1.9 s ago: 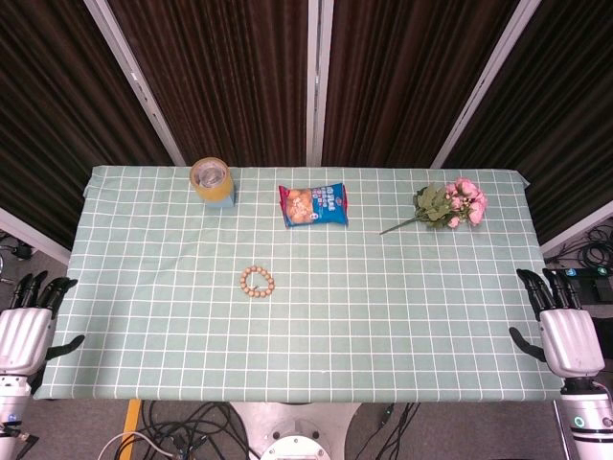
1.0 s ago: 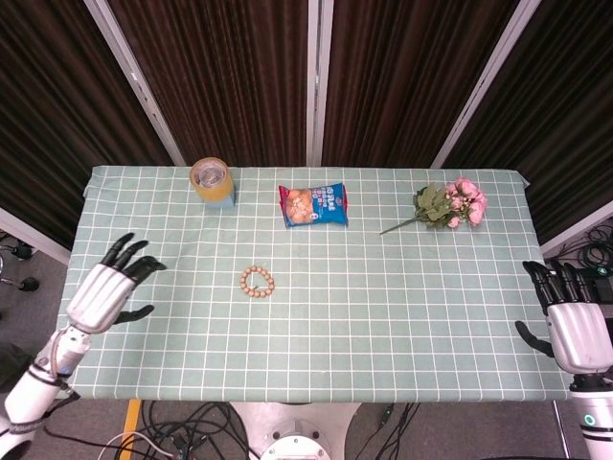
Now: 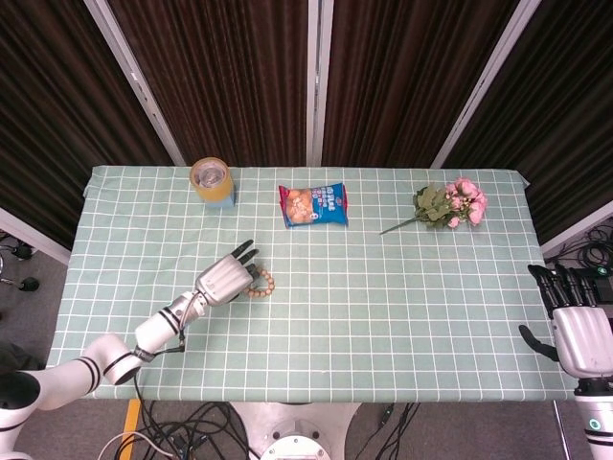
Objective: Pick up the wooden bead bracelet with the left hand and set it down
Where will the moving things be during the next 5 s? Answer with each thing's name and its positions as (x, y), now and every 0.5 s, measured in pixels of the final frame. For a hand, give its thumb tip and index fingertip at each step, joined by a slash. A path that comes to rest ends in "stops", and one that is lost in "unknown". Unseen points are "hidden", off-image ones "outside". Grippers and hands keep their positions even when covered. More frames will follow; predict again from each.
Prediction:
wooden bead bracelet: (257, 282) (257, 282) (256, 283) (253, 286) (251, 287) (249, 286) (238, 280) (220, 280) (229, 277) (235, 271) (233, 271)
left robot hand: (243, 292)/(257, 275) (247, 291)/(261, 275) (249, 293)/(261, 279) (248, 295)/(259, 282) (247, 293)/(254, 282) (242, 285)/(246, 293) (234, 277)/(231, 292) (218, 257)/(220, 287) (212, 250)/(227, 286) (228, 270)/(232, 285) (227, 274)/(227, 284)

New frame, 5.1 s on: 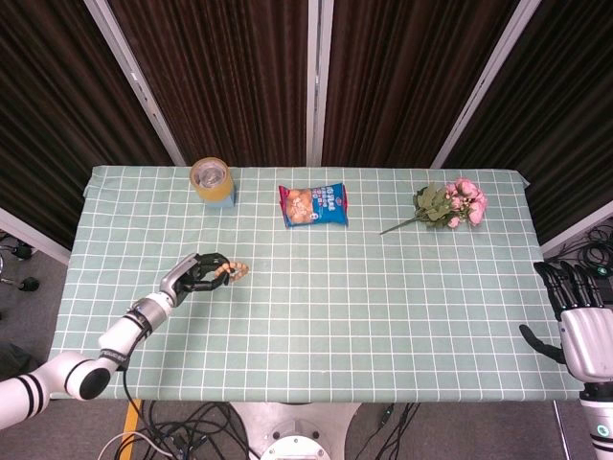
wooden bead bracelet: (232, 271) (228, 273) (227, 280) (228, 285) (229, 285) (228, 284) (227, 285) (227, 284) (229, 280) (231, 288) (231, 282)
left robot hand: (226, 274)/(226, 284) (223, 276)/(222, 288) (222, 277)/(217, 295) (222, 276)/(221, 301) (223, 279)/(222, 300) (225, 278)/(218, 299) (222, 277)/(217, 300) (220, 277)/(218, 301) (220, 278)/(221, 299) stops

